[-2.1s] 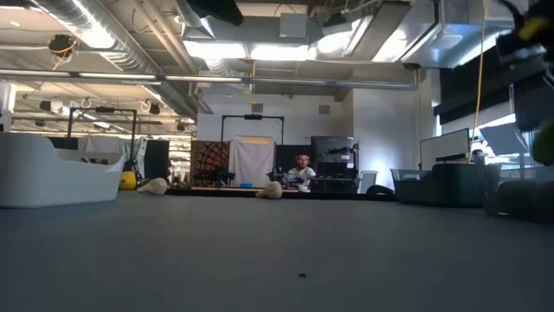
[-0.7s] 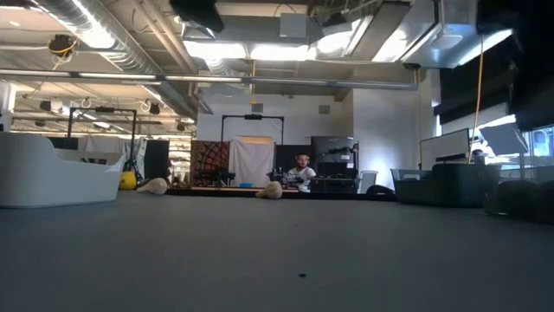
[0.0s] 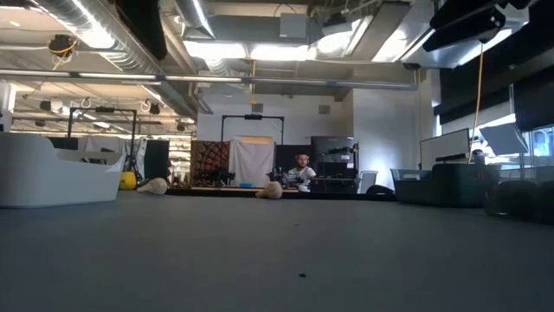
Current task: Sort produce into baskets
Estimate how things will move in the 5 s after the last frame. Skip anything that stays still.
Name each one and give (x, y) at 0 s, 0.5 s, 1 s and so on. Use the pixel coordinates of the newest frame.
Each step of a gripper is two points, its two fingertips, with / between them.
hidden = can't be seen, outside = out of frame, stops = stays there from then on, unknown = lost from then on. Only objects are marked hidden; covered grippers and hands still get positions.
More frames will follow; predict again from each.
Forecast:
garlic bulb: (155, 186) (155, 186) (155, 186) (155, 186) (155, 186) (155, 184) (158, 172) (160, 160) (155, 118) (133, 85) (117, 77)
robot's left gripper: (163, 60)/(164, 56) (159, 83)/(168, 88) (161, 101)/(173, 106) (158, 124)/(170, 131) (158, 155)/(170, 165) (152, 179)/(164, 190) (155, 187)/(161, 192) (164, 167)/(169, 171) (157, 117)/(161, 120) (137, 82)/(142, 81) (131, 70)/(136, 69)
robot's right gripper: (432, 28)/(426, 50) (431, 28)/(425, 50) (432, 29)/(425, 50) (430, 48)/(423, 64) (429, 60)/(422, 72) stops

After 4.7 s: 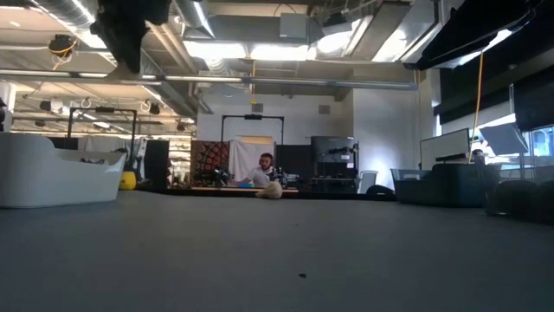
garlic bulb: (124, 72) (112, 81) (84, 131) (80, 148) hidden hidden hidden hidden hidden hidden hidden
robot's left gripper: (131, 74)/(136, 74) (118, 83)/(123, 83) (93, 131)/(96, 135) (81, 151)/(84, 156) (80, 149)/(85, 158) (144, 122)/(151, 123) (209, 108)/(217, 108) (227, 151)/(234, 153) (244, 170)/(250, 174) (260, 177)/(265, 183) (265, 191)/(268, 195)
robot's right gripper: (424, 59)/(419, 69) (425, 59)/(419, 70) (425, 59)/(419, 70) (425, 59)/(419, 70) (425, 59)/(419, 70) (424, 58)/(419, 69) (424, 58)/(418, 69) (418, 48)/(414, 63) (388, 60)/(392, 67) (370, 78)/(380, 81) (363, 72)/(375, 77)

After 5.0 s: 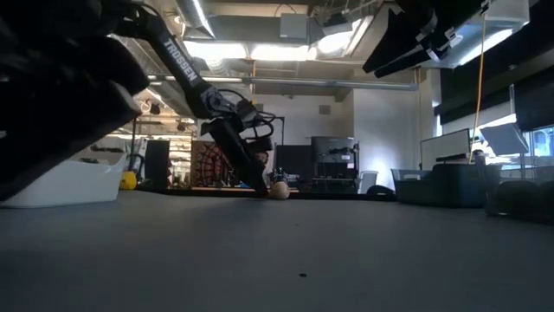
garlic bulb: (278, 191) (281, 191) (282, 191) (284, 191) (283, 171) (280, 130) (260, 78) (208, 51) (140, 71) (74, 119) (41, 145)
robot's left gripper: (265, 191)/(268, 195) (273, 191)/(274, 194) (274, 192)/(274, 195) (274, 193)/(274, 194) (272, 177)/(272, 177) (269, 135)/(269, 135) (251, 81)/(251, 81) (197, 50)/(197, 50) (120, 65)/(120, 65) (51, 113)/(51, 113) (2, 140)/(2, 140)
robot's right gripper: (363, 72)/(375, 77) (363, 75)/(374, 80) (360, 96)/(371, 97) (360, 96)/(371, 97) (360, 97)/(371, 97) (360, 97)/(371, 98) (362, 100)/(371, 100) (364, 103)/(372, 104) (363, 101)/(373, 108) (351, 85)/(362, 100) (351, 86)/(362, 101)

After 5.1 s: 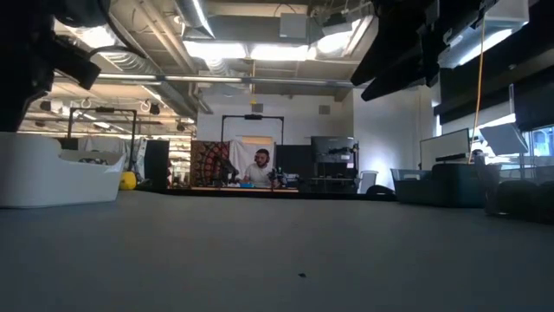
orange fruit: hidden hidden hidden hidden hidden hidden hidden hidden hidden (123, 17) (222, 3)
robot's left gripper: (4, 140)/(3, 140) (19, 131)/(10, 129) (31, 107)/(4, 79) outside outside outside outside outside outside (140, 45)/(121, 17) (233, 0)/outside
robot's right gripper: (351, 86)/(362, 101) (351, 88)/(362, 102) (349, 98)/(360, 112) (347, 95)/(357, 110) (347, 95)/(357, 110) (347, 94)/(357, 110) (348, 94)/(357, 110) (336, 76)/(345, 97) outside/(304, 34) outside/(269, 28) outside

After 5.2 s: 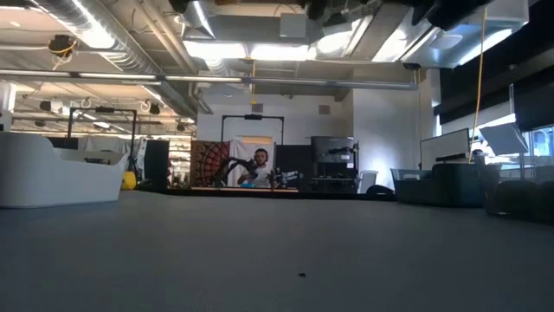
orange fruit: (238, 0) (249, 0) hidden (276, 10) (348, 62) (402, 108) (429, 144) hidden hidden hidden hidden
robot's left gripper: outside outside outside outside (248, 31)/(250, 13) (245, 38)/(248, 21) (243, 39)/(244, 22) (242, 41)/(243, 25) (242, 42)/(242, 25) (242, 51)/(244, 37) (208, 102)/(222, 99)
robot's right gripper: outside outside outside outside (324, 53)/(333, 52) (379, 113)/(390, 110) (406, 154)/(418, 151) (422, 177)/(437, 175) (428, 186)/(447, 183) (405, 164)/(428, 161) (346, 100)/(363, 110)

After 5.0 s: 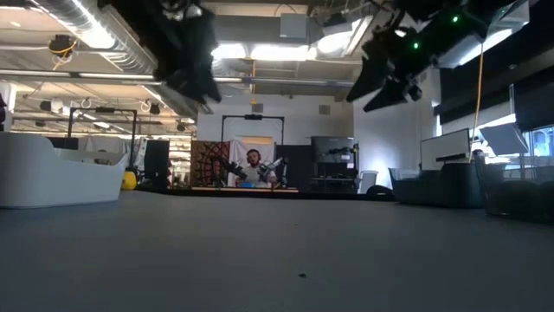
yellow lemon: (126, 180) (126, 180) (126, 180) (126, 180) (126, 180) (126, 180) (128, 182) (148, 164) (180, 132) (214, 94) (251, 54)
robot's left gripper: (208, 102)/(222, 99) (159, 122)/(178, 126) (143, 132)/(163, 137) (130, 147)/(147, 159) (124, 167)/(140, 180) (120, 180)/(132, 195) (122, 183)/(127, 190) (138, 167)/(143, 174) (172, 133)/(178, 137) (219, 90)/(222, 85) (259, 25)/(257, 13)
robot's right gripper: (346, 100)/(363, 110) (332, 101)/(345, 114) (332, 104)/(343, 117) (329, 109)/(341, 122) (323, 111)/(336, 124) (321, 111)/(334, 124) (321, 111)/(334, 124) (320, 110)/(334, 124) (320, 109)/(333, 123) (307, 83)/(317, 100) (295, 36)/(299, 63)

